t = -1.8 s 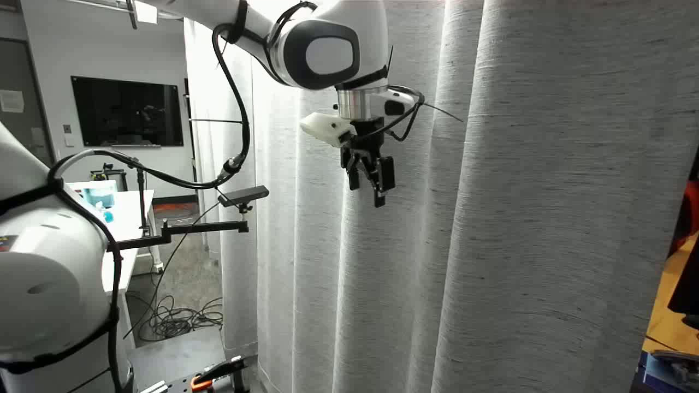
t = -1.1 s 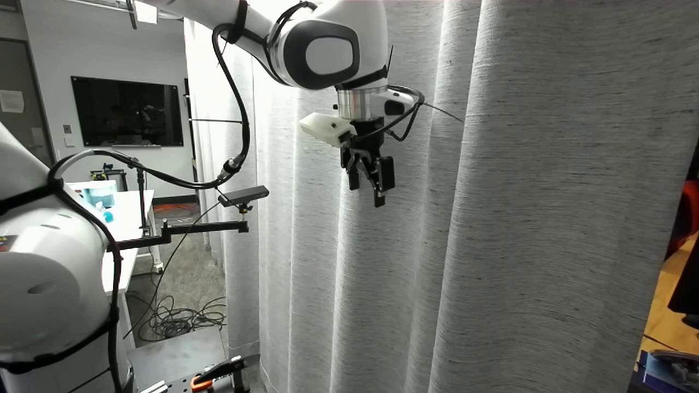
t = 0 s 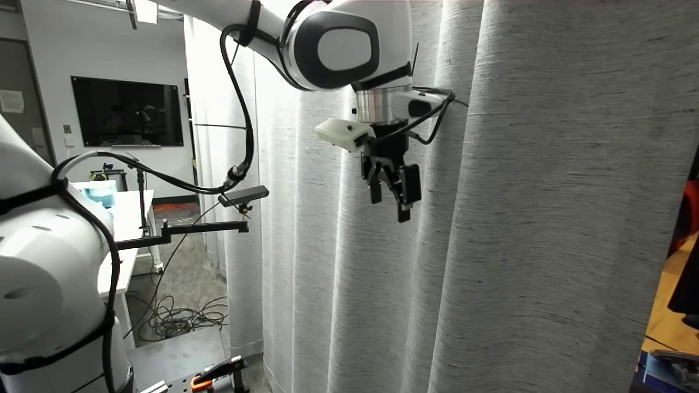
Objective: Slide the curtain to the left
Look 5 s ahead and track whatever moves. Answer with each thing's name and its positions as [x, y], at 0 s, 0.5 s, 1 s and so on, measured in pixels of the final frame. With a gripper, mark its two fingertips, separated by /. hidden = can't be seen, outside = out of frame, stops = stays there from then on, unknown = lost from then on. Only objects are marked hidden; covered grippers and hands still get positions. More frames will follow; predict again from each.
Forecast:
grey curtain: [444, 191] [448, 191] [449, 191] [450, 191] [451, 191] [452, 191] [451, 191] [450, 191] [446, 191] [422, 191] [394, 191]
gripper: [404, 220]/[378, 204] [430, 230]/[400, 213] [462, 253]/[425, 233] [477, 263]/[436, 240] [521, 244]/[472, 225] [596, 218]/[528, 204] [642, 155]/[560, 161] [630, 148]/[574, 155] [610, 160]/[600, 161] [563, 161]/[562, 161] [485, 149]/[484, 149]

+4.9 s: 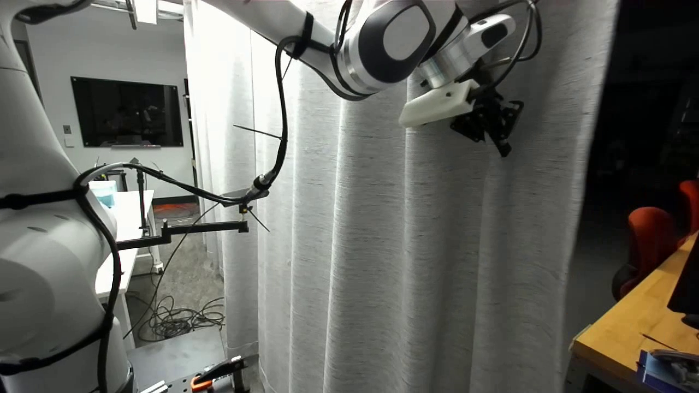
grey curtain: [404, 191] [368, 190] [331, 189] [305, 189] [282, 191] [269, 191] [259, 191] [261, 191] [270, 191] [280, 191] [286, 191]
gripper: [506, 153]/[505, 154] [436, 138]/[435, 138] [394, 127]/[393, 127] [357, 125]/[356, 125] [323, 114]/[322, 114] [290, 121]/[289, 121] [280, 125]/[280, 125] [285, 127]/[284, 127] [302, 132]/[302, 132] [317, 136]/[317, 135] [325, 137]/[325, 137]

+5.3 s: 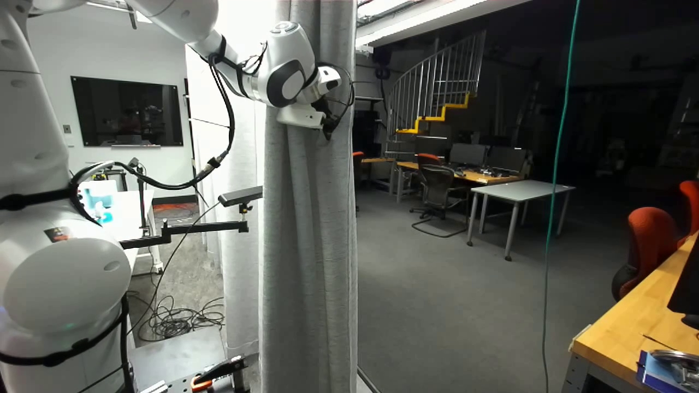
grey curtain: [286, 191] [286, 191] [288, 191] [291, 191] [296, 191] [304, 191] [308, 191] [304, 191] [293, 191] stops
gripper: [328, 138]/[328, 138] [331, 149]/[328, 148] [315, 229]/[299, 224] [308, 246]/[284, 238] [319, 236]/[294, 228] [342, 218]/[316, 210] [366, 209]/[339, 200] [378, 213]/[351, 203] [369, 214]/[339, 204] [354, 211]/[322, 201] [350, 211]/[318, 200]

